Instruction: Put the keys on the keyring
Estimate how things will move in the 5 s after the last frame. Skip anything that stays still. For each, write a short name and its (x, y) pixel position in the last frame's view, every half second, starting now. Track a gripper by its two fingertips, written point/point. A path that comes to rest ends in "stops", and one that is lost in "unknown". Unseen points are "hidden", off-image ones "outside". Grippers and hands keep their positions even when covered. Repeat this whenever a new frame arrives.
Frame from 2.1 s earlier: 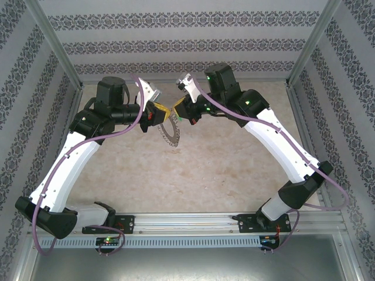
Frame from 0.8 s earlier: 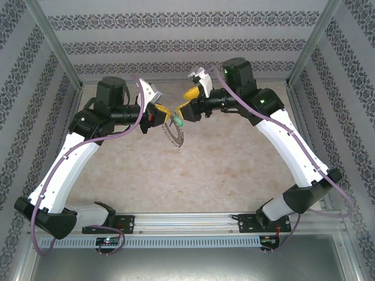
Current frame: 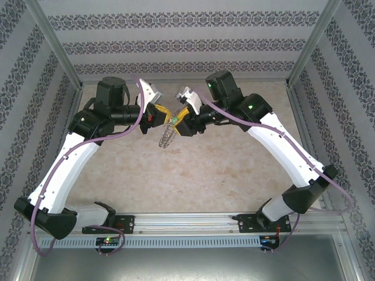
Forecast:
metal disc with keyrings: (171, 126) (169, 121) (173, 123) (176, 124) (180, 126) (178, 120) (178, 116) (178, 115) (179, 114) (176, 116) (172, 119)
key with green tag: (174, 120) (173, 119) (176, 115) (179, 111) (182, 107) (181, 101) (182, 97) (187, 95) (191, 93) (190, 121) (190, 149)
robot's left gripper: (170, 114)/(170, 114) (170, 114)/(170, 114) (170, 114)/(170, 114) (169, 115)/(169, 115) (169, 115)/(171, 120) (165, 110)/(177, 126) (170, 115)/(179, 125) (174, 119)/(174, 120) (172, 119)/(172, 120) (167, 120)/(167, 120) (164, 124)/(164, 124)
robot's right gripper: (173, 128)/(177, 121) (175, 124)/(175, 124) (179, 121)/(179, 120) (184, 120)/(184, 119) (183, 111)/(183, 111) (181, 106)/(182, 106) (180, 103)/(180, 102) (179, 103)/(180, 103) (190, 98)/(191, 98) (202, 137)/(202, 137) (191, 146)/(199, 148)

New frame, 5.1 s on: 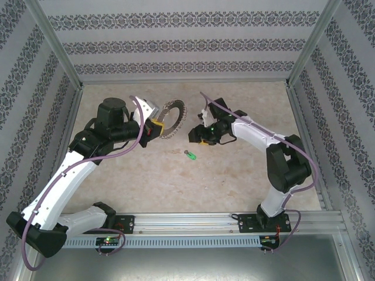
metal disc with keyrings: (172, 119) (170, 124) (168, 125) (167, 124) (165, 123) (166, 124) (168, 124) (167, 124) (164, 123) (162, 122) (162, 121)
robot's left gripper: (163, 125)/(164, 126) (163, 130)/(163, 130) (162, 130)/(162, 131) (161, 129)/(162, 130) (160, 129)/(160, 129) (161, 129)/(161, 130) (162, 130)/(162, 130) (161, 130)/(162, 130) (157, 129)/(157, 129) stops
robot's right gripper: (189, 141)/(198, 143) (176, 106)/(183, 103) (168, 115)/(172, 113) (165, 115)/(167, 114) (164, 114)/(164, 114) (164, 119)/(166, 119) (177, 112)/(180, 111) (172, 106)/(175, 105) (170, 108)/(174, 109) (165, 109)/(168, 111) (164, 107)/(167, 109)

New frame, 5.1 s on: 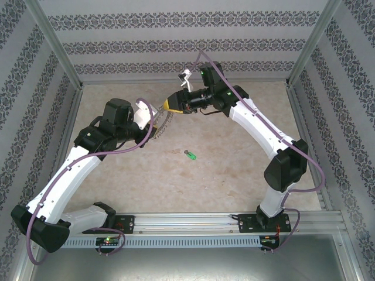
metal disc with keyrings: (162, 121) (161, 120) (162, 121) (168, 122) (166, 123) (166, 125) (167, 127) (165, 129) (167, 131) (172, 153) (169, 176)
robot's left gripper: (156, 128)/(156, 128) (155, 126)/(156, 127) (156, 128)/(156, 128) (161, 129)/(164, 132) (157, 125)/(164, 132) (150, 118)/(157, 125) (153, 105)/(159, 112) (155, 103)/(160, 110) (159, 107)/(164, 114) (163, 109)/(167, 116) (165, 114)/(165, 114)
robot's right gripper: (164, 107)/(167, 109) (165, 106)/(166, 106) (164, 106)/(164, 106) (167, 110)/(167, 110) (167, 110)/(167, 109) (168, 111)/(168, 111) (168, 114)/(169, 114) stops

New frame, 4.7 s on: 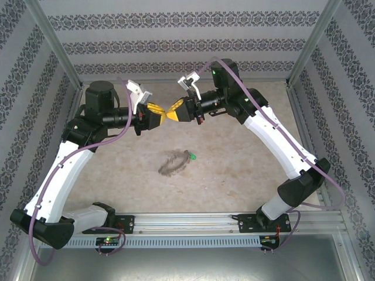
metal disc with keyrings: (175, 163) (171, 179) (173, 186) (173, 186) (173, 186) (173, 186) (173, 186) (173, 185) (173, 183) (172, 181) (174, 177)
robot's left gripper: (165, 113)/(167, 116) (163, 116)/(164, 118) (158, 128)/(165, 132) (162, 152)/(171, 160) (175, 183)/(180, 194) (183, 200)/(186, 208) (187, 200)/(188, 206) (184, 200)/(185, 204) (183, 196)/(184, 200) (184, 196)/(184, 196) (185, 180)/(185, 180)
robot's right gripper: (168, 116)/(168, 116) (173, 117)/(176, 111) (184, 145)/(198, 148) (186, 168)/(201, 170) (207, 142)/(220, 152) (221, 135)/(233, 147) (229, 136)/(241, 148) (231, 139)/(243, 152) (231, 140)/(243, 152) (231, 138)/(244, 150) (233, 135)/(245, 147)

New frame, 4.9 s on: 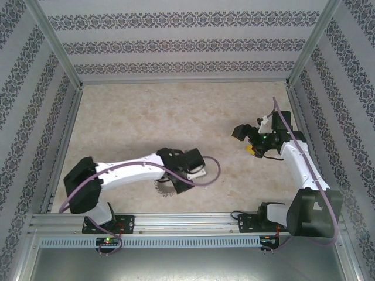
metal disc with keyrings: (170, 179) (184, 174) (181, 159) (178, 143) (175, 127) (176, 121) (178, 115) (179, 113) (177, 113) (181, 115) (188, 127)
robot's left gripper: (185, 185)/(185, 185) (182, 162)/(182, 162) (180, 131)/(180, 131) (182, 112)/(182, 112) (181, 108)/(181, 108) (181, 104)/(183, 107) (168, 98)/(171, 103) (170, 96)/(172, 100) (174, 95)/(176, 99) (168, 100)/(171, 105) (171, 110)/(174, 122)
robot's right gripper: (232, 136)/(245, 148) (232, 129)/(244, 140) (207, 126)/(214, 124) (187, 121)/(190, 116) (181, 113)/(181, 113) (181, 112)/(181, 111) (182, 106)/(182, 106) (182, 103)/(182, 102) (183, 101)/(183, 101) (185, 105)/(185, 104) (191, 118)/(191, 117)

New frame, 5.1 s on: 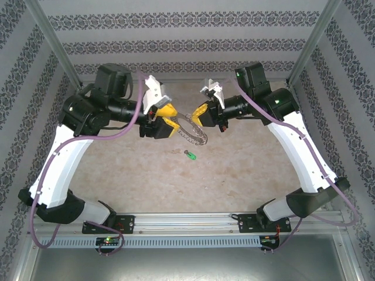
metal disc with keyrings: (189, 129) (192, 135) (191, 135) (192, 135) (191, 138) (188, 138) (188, 136) (187, 134) (187, 129) (185, 132) (182, 132)
robot's left gripper: (176, 114)/(178, 127) (183, 121)/(185, 132) (185, 120)/(187, 129) (187, 122)/(187, 126) (187, 126)/(187, 126) (187, 123)/(187, 123) (187, 120)/(187, 120) (186, 118)/(186, 118) (184, 114)/(184, 114) (183, 110)/(183, 110) (176, 114)/(176, 114)
robot's right gripper: (193, 119)/(193, 119) (194, 126)/(194, 125) (192, 127)/(192, 126) (192, 127)/(192, 127) (192, 127)/(192, 126) (198, 121)/(199, 115) (196, 121)/(196, 119) (191, 122)/(191, 122) (187, 122)/(187, 122) (185, 116)/(185, 112) (201, 104)/(207, 101)

